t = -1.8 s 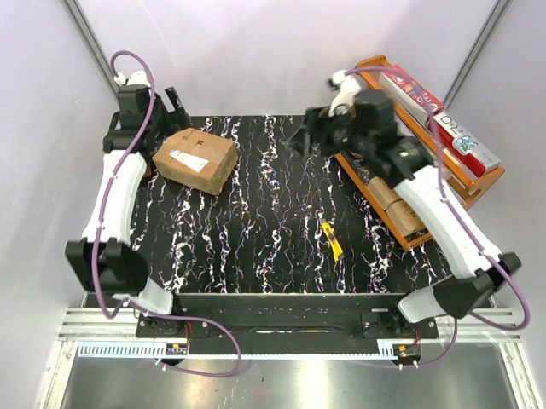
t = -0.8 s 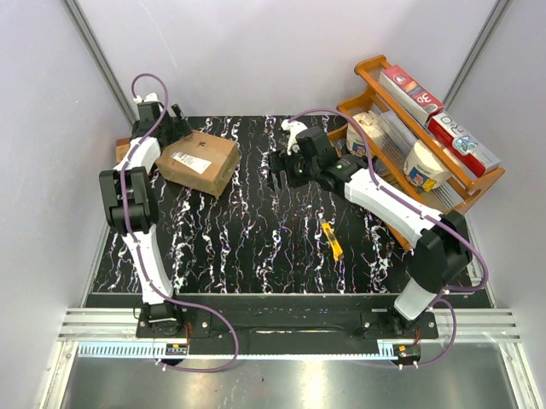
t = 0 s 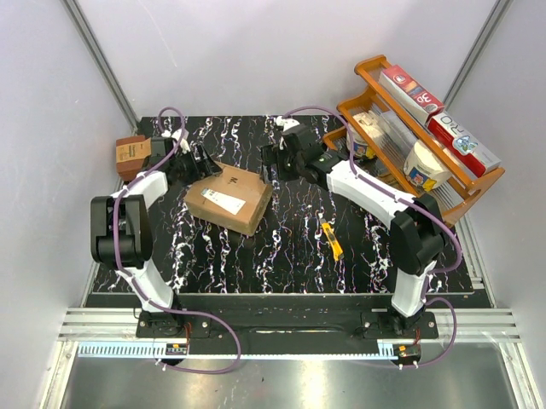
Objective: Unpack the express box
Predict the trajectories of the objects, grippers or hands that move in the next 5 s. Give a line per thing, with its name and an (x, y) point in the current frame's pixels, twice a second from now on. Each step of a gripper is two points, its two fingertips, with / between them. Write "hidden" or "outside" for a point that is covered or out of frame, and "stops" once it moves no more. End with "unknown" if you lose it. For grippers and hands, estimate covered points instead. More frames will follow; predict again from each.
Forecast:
large taped cardboard box: (229, 199) (234, 204) (234, 204) (238, 204) (249, 200) (264, 201) (271, 203) (277, 203) (287, 204) (282, 201) (265, 196)
robot's left gripper: (203, 177)/(221, 170) (202, 188)/(221, 178) (195, 198)/(213, 184) (204, 199)/(216, 189) (217, 188)/(228, 181) (246, 190)/(257, 185) (256, 192)/(268, 187) (260, 189)/(272, 183) (241, 178)/(258, 173) (244, 222)/(258, 215) (237, 215)/(250, 209)
robot's right gripper: (262, 176)/(287, 172) (262, 177)/(285, 176) (269, 197)/(285, 198) (275, 201)/(284, 202) (289, 208)/(297, 209) (301, 217)/(313, 219) (306, 216)/(321, 219) (308, 209)/(328, 214) (324, 199)/(344, 206) (307, 214)/(320, 219) (284, 201)/(296, 204)

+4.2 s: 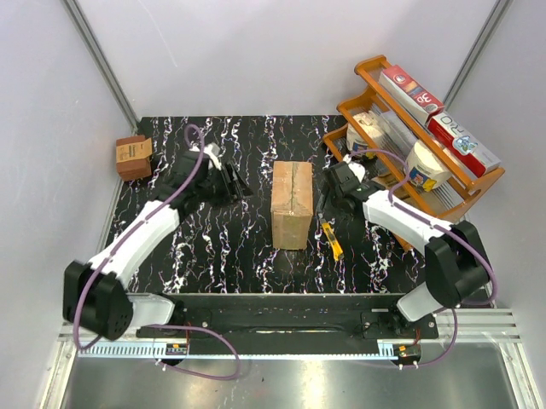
large taped cardboard box: (292, 204) (275, 199) (258, 193) stops
yellow utility knife: (331, 238) (331, 238) (331, 238) (331, 238) (331, 238) (333, 238) (330, 226) (317, 202) (289, 177) (277, 191) (278, 196)
robot's left gripper: (237, 200)/(253, 193) (244, 217)/(258, 210) (228, 219)/(241, 212) (203, 202)/(228, 192) (192, 173)/(219, 166) (195, 169)/(222, 164) (199, 165)/(225, 162) (221, 167)/(241, 164) (252, 158)/(269, 160) (262, 163)/(273, 162) (266, 169)/(272, 169)
robot's right gripper: (320, 209)/(337, 215) (294, 214)/(306, 218) (277, 193)/(292, 197) (303, 195)/(332, 198) (327, 226)/(345, 227) (330, 240)/(345, 240) (334, 240)/(335, 240) (321, 197)/(322, 197) (290, 180)/(291, 180) (278, 193)/(279, 192) (280, 196)/(280, 196)

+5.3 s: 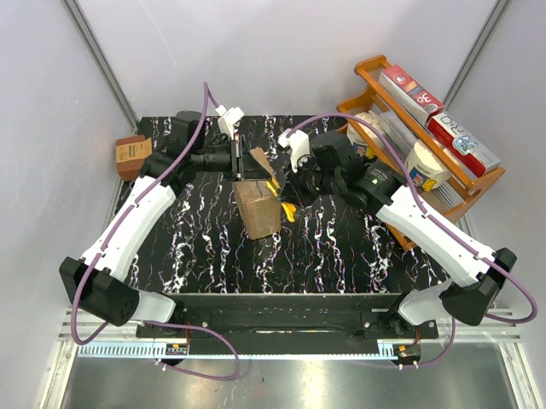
yellow utility knife: (280, 198) (274, 166) (268, 135) (265, 128) (261, 131) (257, 134) (255, 138) (254, 149) (256, 161) stops
robot's left gripper: (270, 176)/(270, 176) (268, 154)/(268, 154) (245, 117)/(245, 117) (244, 118)/(244, 118) (237, 126)/(236, 126) (233, 129)/(233, 129) (238, 135)/(244, 139) (231, 140)/(236, 150) (246, 163)/(246, 166) stops
robot's right gripper: (282, 196)/(282, 196) (276, 179)/(303, 165) (278, 140)/(295, 138) (262, 135)/(266, 133) (260, 130)/(262, 128) (254, 126)/(256, 126) (253, 130)/(254, 130) (255, 143)/(256, 143) (258, 156)/(259, 156) (252, 162)/(257, 159) (249, 161)/(253, 160)

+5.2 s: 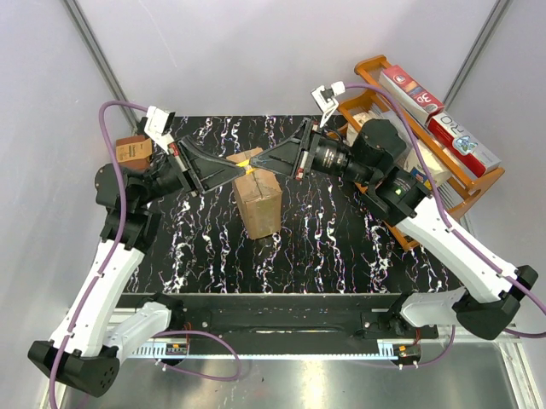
yellow utility knife: (254, 164) (255, 166) (258, 167) (262, 163) (265, 160) (263, 158) (261, 157) (259, 156) (258, 156) hidden hidden
robot's left gripper: (244, 166)/(244, 167) (245, 168)/(244, 168) (244, 165)/(248, 169) (215, 169)/(237, 161) (220, 170)/(242, 161) (226, 171)/(242, 165) (230, 169)/(240, 165) stops
robot's right gripper: (250, 160)/(252, 160) (251, 162)/(252, 162) (256, 165)/(257, 165) (272, 160)/(275, 160) (264, 158)/(267, 157) (258, 155)/(261, 154) (254, 153)/(258, 151) (254, 151)/(258, 150) stops

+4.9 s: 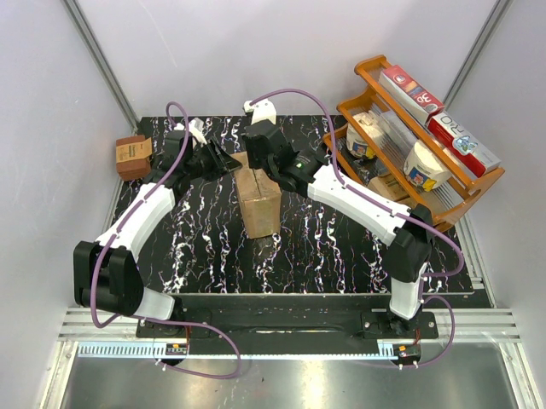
robot's right gripper: (251, 149)/(255, 148) (251, 149)/(255, 148) (253, 146)/(257, 145) (253, 148)/(257, 148) (253, 153)/(257, 152) (253, 153)/(257, 152) (255, 157)/(259, 156) (257, 163)/(261, 162) (260, 173)/(265, 172) (264, 179)/(269, 179) (269, 186)/(273, 185)

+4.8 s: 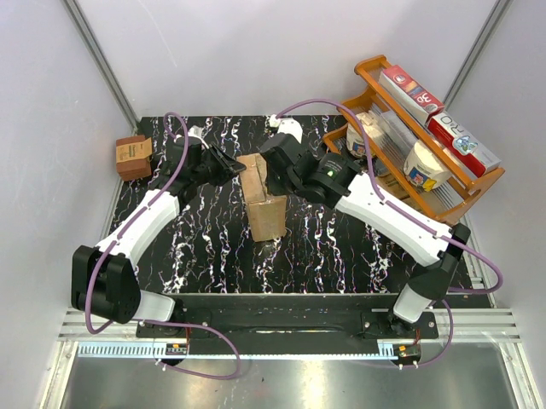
large taped cardboard box: (263, 197) (263, 197) (263, 199) (264, 201) (264, 201) (264, 201) (265, 201) (266, 202) (267, 202) (268, 201) (277, 200)
robot's left gripper: (239, 170)/(243, 166) (239, 171)/(242, 167) (236, 179)/(248, 168) (237, 194)/(254, 182) (243, 202)/(256, 194) (246, 200)/(255, 195) (246, 200)/(255, 195) (246, 198)/(256, 194) (244, 196)/(256, 193) (245, 199)/(252, 198) (254, 190)/(257, 190)
robot's right gripper: (268, 183)/(273, 183) (269, 186)/(273, 186) (267, 185)/(271, 185) (265, 184)/(270, 184) (263, 182)/(268, 181) (264, 175)/(269, 174) (263, 175)/(268, 174) (268, 165)/(272, 165) (275, 168)/(279, 166) (262, 190)/(265, 187) (257, 186)/(259, 183)

